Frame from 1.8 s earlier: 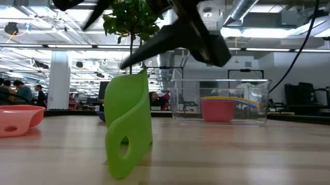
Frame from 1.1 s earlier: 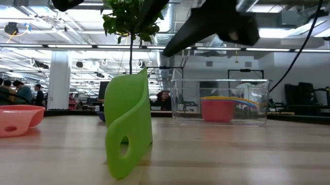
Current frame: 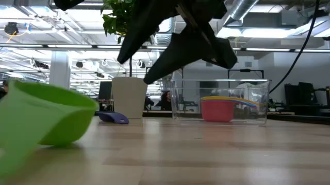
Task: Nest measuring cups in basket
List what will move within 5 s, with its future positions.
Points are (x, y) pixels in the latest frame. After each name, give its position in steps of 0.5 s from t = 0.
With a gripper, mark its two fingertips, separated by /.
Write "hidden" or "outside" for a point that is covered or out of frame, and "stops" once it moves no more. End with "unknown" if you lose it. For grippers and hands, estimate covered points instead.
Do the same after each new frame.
green measuring cup: (44, 120) (28, 121) (28, 121) (42, 121) (172, 121) (205, 121) (205, 121) (204, 122) (200, 122) stops
robot's left gripper: outside outside outside outside (74, 71)/(67, 62) outside (16, 38)/outside (141, 126)/(138, 131) (120, 121)/(115, 124) (175, 108)/(178, 106) (161, 112)/(161, 117)
robot's right gripper: (123, 63)/(147, 84) (75, 68)/(104, 95) outside outside outside outside (235, 32)/(237, 43) outside/(275, 14) outside/(326, 20) (319, 8)/(313, 26) (325, 5)/(318, 24)

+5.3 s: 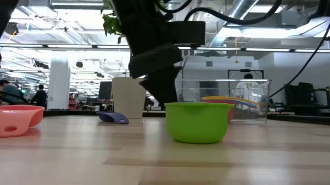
green measuring cup: (197, 122) (200, 121) (200, 121) (200, 121) (200, 121) (200, 121) (198, 108) (187, 39) (208, 22) (221, 57) (219, 79)
robot's left gripper: (175, 111)/(176, 115) (182, 102)/(183, 102) (107, 87)/(107, 86) outside outside outside outside outside outside outside outside
robot's right gripper: outside outside outside (227, 37)/(216, 44) (185, 79)/(176, 80) (178, 93)/(169, 92) (188, 134)/(179, 129) (183, 92)/(183, 92) (227, 24)/(227, 24) (214, 64)/(214, 64) (218, 87)/(218, 87)

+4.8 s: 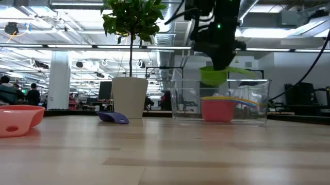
green measuring cup: (219, 75) (220, 86) (221, 97) (222, 104) stops
teal measuring cup: hidden hidden hidden hidden hidden hidden hidden hidden hidden (223, 65) (223, 71)
robot's left gripper: outside outside outside (14, 39)/(13, 39) outside outside outside outside (191, 2)/(191, 2) (220, 62)/(220, 62) (213, 81)/(213, 81)
robot's right gripper: (215, 80)/(215, 80) (219, 91)/(220, 91) (219, 94)/(222, 93) (204, 71)/(208, 71) outside outside outside outside outside outside outside

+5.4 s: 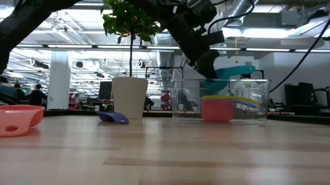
green measuring cup: (222, 104) (222, 104) (222, 104) (222, 104) (218, 104) (204, 103) (197, 103) (197, 103) (197, 103) (196, 103) (193, 103)
teal measuring cup: (223, 78) (222, 87) (222, 96) (222, 99) (219, 99) (206, 98) (199, 98) (199, 98) (199, 98) (198, 97) (195, 97)
pink measuring cup: (221, 110) (221, 110) (221, 110) (221, 110) (217, 110) (203, 110) (195, 109) (195, 109) (195, 110) (195, 110) (192, 110)
blue measuring cup: (223, 107) (223, 107) (223, 107) (223, 107) (219, 107) (205, 107) (197, 107) (197, 107) (197, 107) (196, 107) (193, 107)
yellow measuring cup: (223, 105) (223, 105) (223, 105) (223, 105) (219, 105) (205, 105) (197, 104) (197, 104) (197, 104) (196, 104) (193, 104)
robot's left gripper: (217, 84)/(217, 84) (217, 87)/(218, 87) (215, 87)/(216, 88) (208, 92)/(210, 93) (216, 97)/(218, 98) (195, 101)/(196, 102) (212, 77)/(213, 78) (214, 80)/(215, 81) (211, 96)/(213, 97) (216, 98)/(217, 99) (227, 84)/(228, 83)

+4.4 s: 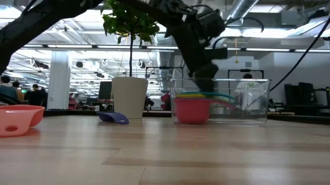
green measuring cup: (196, 103) (193, 103) (191, 102) stops
teal measuring cup: (199, 97) (195, 97) (192, 97) stops
coral measuring cup: (18, 120) (18, 120) (18, 120) (18, 120) (18, 120) (18, 120) (18, 120) (16, 119) (74, 91) (173, 47) (195, 66)
pink measuring cup: (195, 110) (192, 110) (189, 110) stops
blue measuring cup: (197, 107) (194, 107) (191, 107) stops
yellow measuring cup: (197, 104) (194, 104) (191, 104) stops
clear plastic bin: (220, 102) (217, 102) (214, 101) stops
robot's left gripper: (213, 99)/(214, 100) (220, 94)/(221, 95) (199, 54)/(200, 52) (120, 33)/(116, 30) (28, 63)/(19, 60) (17, 71)/outside (14, 92)/outside (2, 122)/outside (92, 95)/(92, 95) (189, 31)/(189, 30) (192, 82)/(192, 82)
robot's right gripper: outside outside outside outside (289, 13)/(291, 21) (241, 36)/(247, 40) (243, 37)/(248, 41) (245, 37)/(250, 40) (268, 0)/(273, 6) outside outside

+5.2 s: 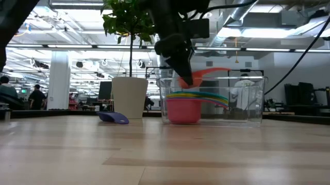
coral measuring cup: (195, 78) (193, 84) (191, 90) (191, 96) stops
purple measuring cup: (112, 118) (112, 118) (112, 118) (112, 118) (112, 118) (112, 118) (112, 118) (111, 118) (109, 101) (125, 56) (178, 50)
robot's left gripper: (191, 85)/(191, 85) (179, 91)/(179, 91) (187, 72)/(187, 72) (116, 80)/(112, 79) (92, 84)/(87, 84) (105, 97)/(101, 98) (103, 110)/(94, 113) (111, 116)/(102, 121) (101, 124)/(100, 125) (123, 44)/(122, 44) (195, 49)/(195, 49)

